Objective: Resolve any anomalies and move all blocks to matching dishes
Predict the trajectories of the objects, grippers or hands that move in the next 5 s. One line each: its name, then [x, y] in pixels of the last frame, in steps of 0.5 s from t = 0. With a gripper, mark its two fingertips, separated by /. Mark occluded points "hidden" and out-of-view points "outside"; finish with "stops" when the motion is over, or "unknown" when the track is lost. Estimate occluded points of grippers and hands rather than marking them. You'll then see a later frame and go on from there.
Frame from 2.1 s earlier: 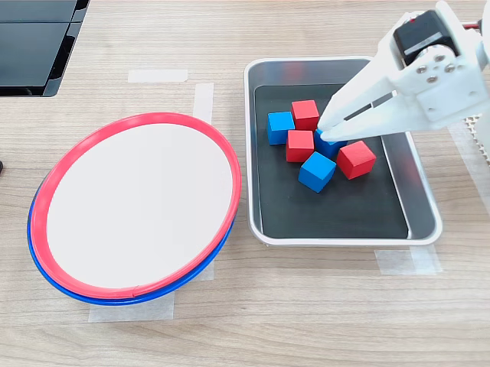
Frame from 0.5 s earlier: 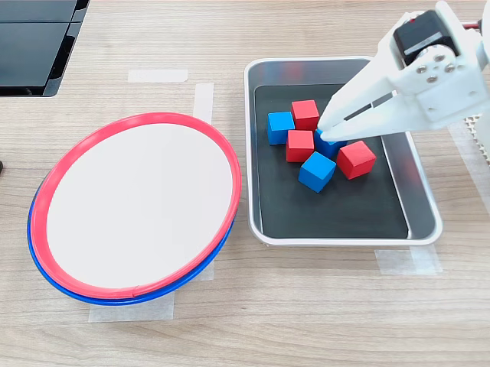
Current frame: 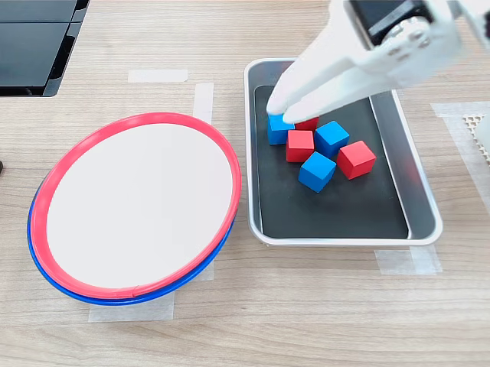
red-rimmed white bowl: [136, 205] [136, 205] [129, 203] [118, 154] [106, 93] [102, 49] [127, 71] stops
gripper: [289, 107]/[284, 103] [239, 163]/[225, 163] [217, 176]/[211, 176] [211, 176]/[211, 176] [187, 130]/[187, 130] [191, 19]/[191, 19] [199, 39]/[199, 39] [231, 27]/[231, 27] [223, 47]/[208, 43] [208, 64]/[192, 62] [209, 65]/[209, 65]

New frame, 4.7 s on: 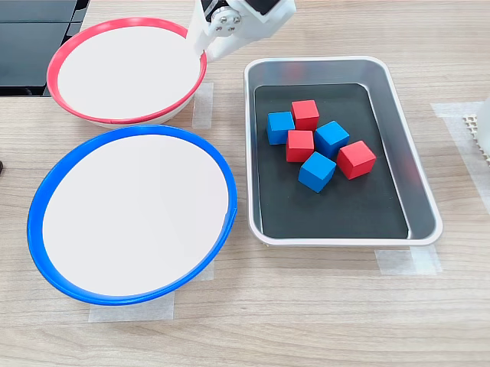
red-rimmed white bowl: [127, 71] [132, 71] [136, 71] stops
red cube: [305, 115] [305, 115] [305, 115] [305, 115] [305, 116] [305, 116] [305, 116] [210, 104] [115, 92] [131, 81] [131, 81]
blue cube: [280, 128] [280, 128] [280, 128] [280, 128] [280, 129] [279, 136] [278, 144] stops
gripper: [197, 62]/[195, 61] [223, 61]/[223, 61] [236, 51]/[234, 51] [303, 83]/[296, 86] [309, 91]/[294, 96] [309, 109]/[292, 117] [309, 117]/[307, 118] [181, 59]/[179, 58] [161, 70]/[141, 68] [286, 88]/[270, 101] [285, 127]/[273, 146]

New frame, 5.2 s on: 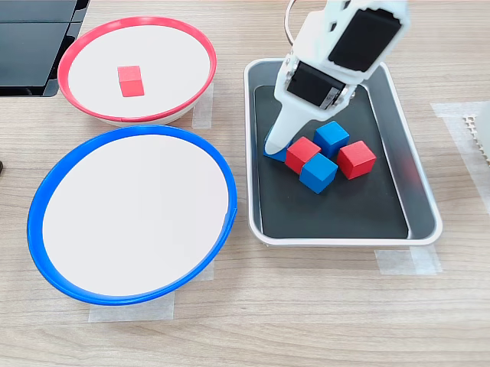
blue cube: [278, 144] [265, 148] [153, 194] [123, 215] stops
red cube: [302, 155] [317, 162] [317, 162] [317, 162] [317, 162] [317, 162] [317, 162] [239, 90] [173, 87] [139, 99] [139, 99]
blue cube: [332, 138] [332, 138] [332, 138] [332, 138] [332, 138] [332, 138] hidden [346, 137] stops
blue cube: [318, 173] [335, 183] stops
gripper: [280, 128]/[273, 142] [278, 125]/[277, 126] [156, 185]/[145, 189] [246, 131]/[231, 137] [314, 125]/[299, 139] [306, 143]/[294, 160] [316, 158]/[307, 173] [262, 104]/[260, 105] [165, 53]/[162, 53] [249, 56]/[244, 57] [365, 105]/[342, 110]

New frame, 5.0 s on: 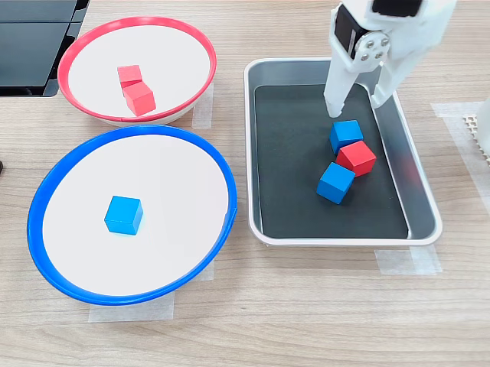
blue cube: [123, 215] [123, 215] [123, 215] [123, 215] [121, 215] [114, 216] [114, 216] [114, 216] [114, 216] [114, 216] [108, 221]
blue cube: [346, 137] [346, 137] [343, 142] [235, 90] [159, 197] [136, 239] stops
blue cube: [335, 183] [335, 183] [335, 183] [335, 183] [335, 183] [335, 183] [335, 183] [335, 183] [336, 185] [219, 144] [182, 185]
gripper: [365, 105]/[342, 110] [350, 125]/[330, 127] [347, 148]/[339, 149] [252, 98]/[250, 98] [166, 190]/[153, 193] [249, 147]/[234, 154] [333, 144]/[319, 160] [328, 168]/[315, 186] [338, 182]/[335, 188] [221, 147]/[219, 147] [149, 172]/[133, 173]

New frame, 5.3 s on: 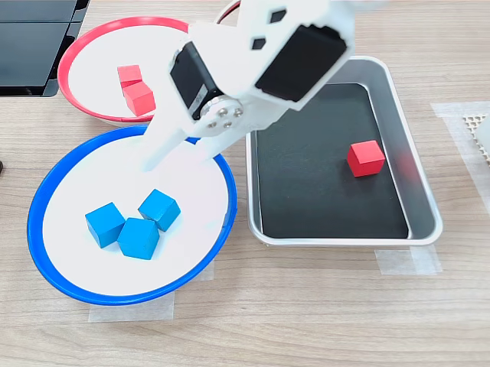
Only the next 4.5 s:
red cube: [365, 158] [365, 158] [365, 158] [333, 140] [259, 83] [146, 44] [154, 64] [158, 76] stops
gripper: [185, 166]/[160, 167] [361, 113]/[345, 118] [369, 143]/[346, 153] [369, 158]/[357, 163] [276, 97]/[275, 97] [155, 51]/[148, 48] [164, 22]/[164, 22] [307, 80]/[307, 80] [331, 110]/[331, 110] [331, 109]/[331, 109]

